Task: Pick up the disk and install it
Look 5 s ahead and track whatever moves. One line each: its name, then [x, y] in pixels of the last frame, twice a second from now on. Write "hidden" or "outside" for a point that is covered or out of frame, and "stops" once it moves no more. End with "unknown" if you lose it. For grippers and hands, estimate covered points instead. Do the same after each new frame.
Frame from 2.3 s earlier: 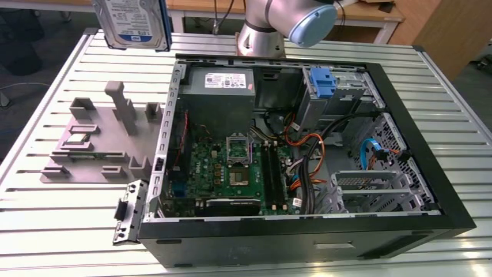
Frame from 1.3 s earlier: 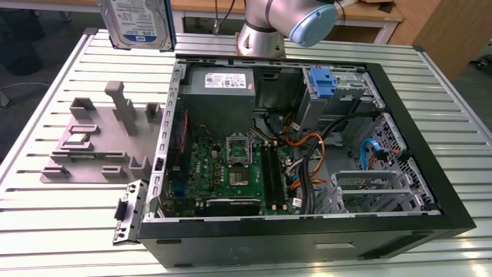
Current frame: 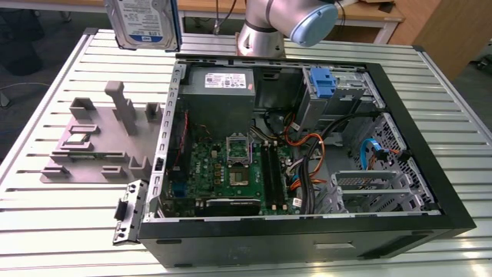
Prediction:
hard disk in blue caddy: [142, 15] [147, 15] [150, 15] [151, 15] [151, 15] [151, 16] [150, 17] [149, 18] [150, 18] [151, 18] [156, 18]

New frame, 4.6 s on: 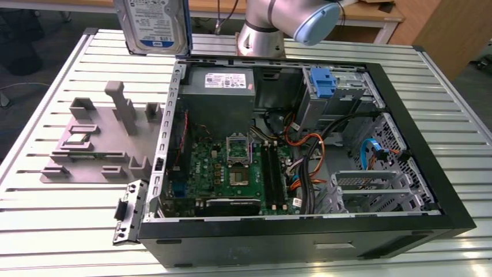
hard disk in blue caddy: [152, 18] [157, 18] [165, 18] [170, 18] [174, 18] [178, 18] [182, 18] [186, 19] [189, 19] [192, 19] [197, 19]

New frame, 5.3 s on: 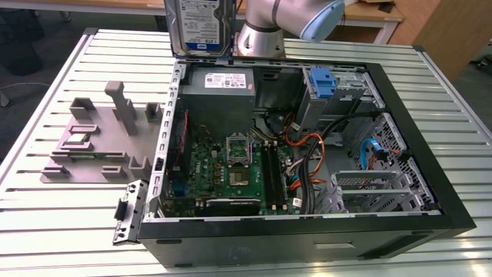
hard disk in blue caddy: [201, 19] [206, 19] [212, 19] [218, 19] [222, 19] [226, 20] [229, 20] [233, 20] [236, 20] [239, 20] [242, 20]

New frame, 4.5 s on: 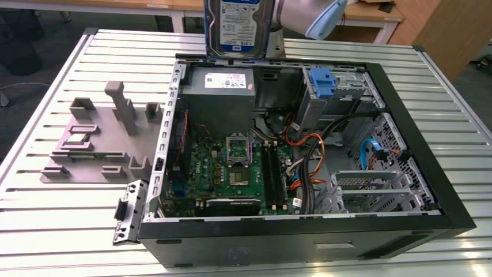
hard disk in blue caddy: [239, 20] [242, 20] [244, 20] [247, 20] [248, 20] [250, 20] [254, 20] [257, 20] stops

